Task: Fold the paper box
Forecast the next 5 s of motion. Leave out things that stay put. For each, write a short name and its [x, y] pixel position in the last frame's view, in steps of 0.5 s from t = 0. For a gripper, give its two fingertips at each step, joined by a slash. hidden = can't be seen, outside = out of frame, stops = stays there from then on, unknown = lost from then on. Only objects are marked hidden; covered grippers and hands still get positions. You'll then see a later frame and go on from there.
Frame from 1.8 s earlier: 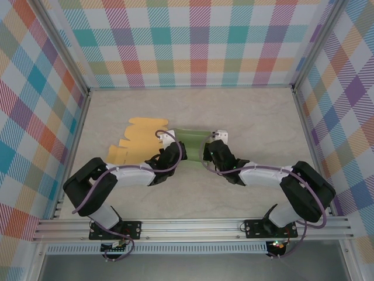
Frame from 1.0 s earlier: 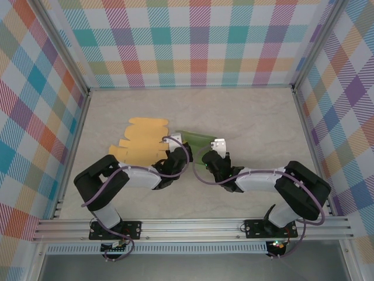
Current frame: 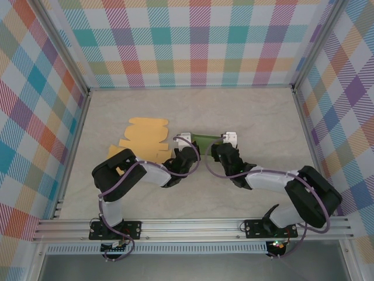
green paper box: [206, 145] [206, 145] [208, 150] [208, 152] stops
robot's left gripper: [192, 141]/[193, 141] [192, 141]/[192, 141] [194, 144]/[195, 144] [190, 152]/[195, 152] [173, 155]/[184, 155] [168, 148]/[189, 147] [178, 145]/[198, 146] [172, 149]/[192, 149] [140, 155]/[161, 149] [113, 166]/[129, 156] [111, 168]/[127, 158]
robot's right gripper: [216, 144]/[227, 144] [217, 147]/[235, 146] [218, 130]/[237, 131] [218, 141]/[236, 143] [218, 151]/[236, 153] [218, 156]/[237, 158] [218, 158]/[237, 159] [218, 156]/[237, 157] [205, 171]/[224, 162] [200, 175]/[215, 161] [198, 168]/[207, 157]

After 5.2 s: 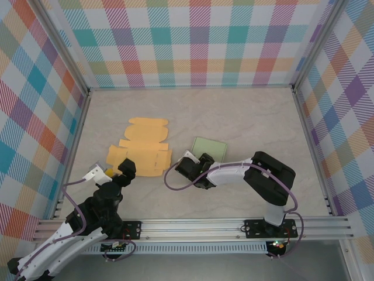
green paper box: [208, 153] [207, 149] [206, 153] [201, 156] [196, 158] [194, 159] [194, 159] [194, 159] [194, 159] [195, 160] [197, 157]
robot's left gripper: [111, 168]/[127, 158] [111, 168]/[127, 158] [120, 162]/[139, 155] [155, 150]/[174, 152] [162, 148]/[174, 149] [165, 150]/[175, 151] [171, 132]/[181, 139] [176, 138]/[182, 150] [179, 136]/[185, 147] [182, 136]/[186, 144] [183, 138]/[185, 143]
robot's right gripper: [201, 164]/[206, 157] [202, 155]/[202, 154] [199, 154]/[199, 154] [201, 158]/[201, 157] [195, 153]/[196, 152] [192, 149]/[199, 147] [204, 146]/[215, 143] [217, 165]/[230, 166] [205, 169]/[218, 169] [206, 161]/[215, 161] [209, 160]/[212, 160]

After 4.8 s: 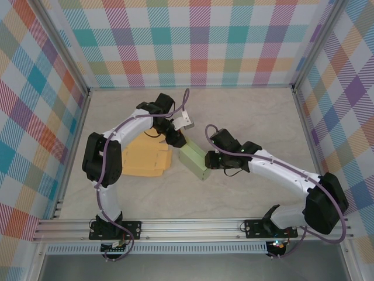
green paper box: [196, 159] [198, 155] [200, 151] [197, 150] [195, 150] [194, 149] stops
robot's left gripper: [183, 138]/[185, 144] [178, 136]/[183, 144] [173, 125]/[180, 135] [178, 121]/[183, 132] [181, 120]/[184, 132] [182, 129]/[183, 134] [182, 131]/[182, 132] [180, 133]/[180, 133] [177, 133]/[177, 133] [179, 135]/[179, 135] [177, 136]/[177, 136]
robot's right gripper: [208, 162]/[213, 162] [210, 158]/[212, 157] [211, 156]/[211, 155] [207, 154]/[207, 153] [205, 153]/[206, 153] [204, 153]/[205, 152] [204, 152]/[205, 152] [204, 153]/[205, 151] [205, 149]/[207, 148] [206, 145]/[212, 142] [209, 143]/[214, 142]

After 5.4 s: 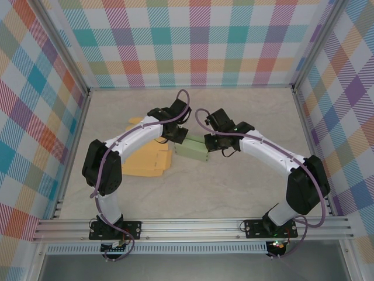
green paper box: [192, 148] [191, 148] [191, 148] [190, 148] [190, 148] [190, 148] [189, 148] [188, 148] [185, 149] [183, 151] [186, 153]
robot's left gripper: [177, 137]/[177, 137] [176, 137]/[177, 137] [176, 137]/[177, 137] [176, 138]/[176, 138] [175, 139]/[175, 139] [174, 139]/[174, 139] [174, 139]/[174, 139] [171, 140]/[175, 141] [169, 138]/[176, 141] [167, 136]/[171, 137] [172, 139]/[175, 140]
robot's right gripper: [208, 144]/[211, 143] [206, 144]/[210, 144] [206, 145]/[209, 145] [207, 145]/[209, 145] [206, 145]/[208, 144] [205, 143]/[207, 143] [206, 142]/[206, 142] [205, 141]/[205, 141] [204, 142]/[204, 142] [201, 144]/[202, 144] [206, 145]/[206, 145]

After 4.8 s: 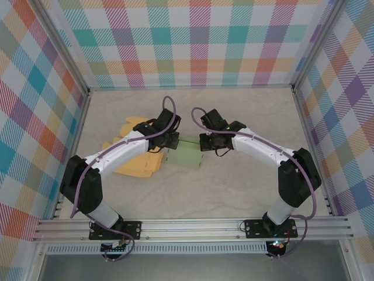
green paper box: [185, 152] [187, 154] [190, 156] [198, 161] [195, 158] [194, 159] [194, 160] [194, 160] [195, 160] [198, 160] [199, 160]
robot's left gripper: [170, 139]/[173, 139] [171, 142]/[172, 142] [174, 144]/[175, 144] [180, 150]/[183, 151] [179, 145]/[188, 147] [175, 144]/[188, 146] [173, 150]/[180, 149] [174, 154]/[180, 154] [178, 154]/[183, 153] [181, 155]/[185, 154] [182, 155]/[182, 154]
robot's right gripper: [205, 145]/[205, 145] [205, 145]/[206, 145] [208, 147]/[208, 147] [213, 150]/[214, 150] [214, 150]/[214, 150] [212, 150]/[212, 150] [211, 151]/[211, 151] [209, 153]/[216, 152] [204, 155]/[218, 152] [210, 146]/[223, 147] [213, 150]/[219, 151]

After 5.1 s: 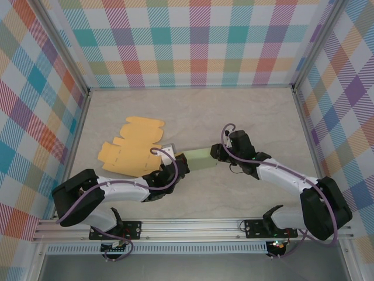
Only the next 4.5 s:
green paper box: [199, 160] [199, 160] [199, 160] [198, 159] hidden hidden [227, 126] stops
robot's left gripper: [181, 155]/[182, 155] [176, 158]/[179, 157] [175, 140]/[190, 144] [192, 150]/[201, 163] [196, 149]/[200, 157] [219, 128]/[222, 138] [222, 127]/[227, 146] [148, 122]/[170, 127] [105, 159]/[125, 148] [100, 173]/[117, 160]
robot's right gripper: [213, 150]/[218, 151] [212, 149]/[217, 150] [212, 149]/[218, 151] [212, 150]/[218, 151] [218, 152]/[231, 155] [244, 147]/[265, 152] [249, 149]/[271, 152] [237, 145]/[258, 147] [205, 149]/[221, 151] [167, 152]/[181, 153]

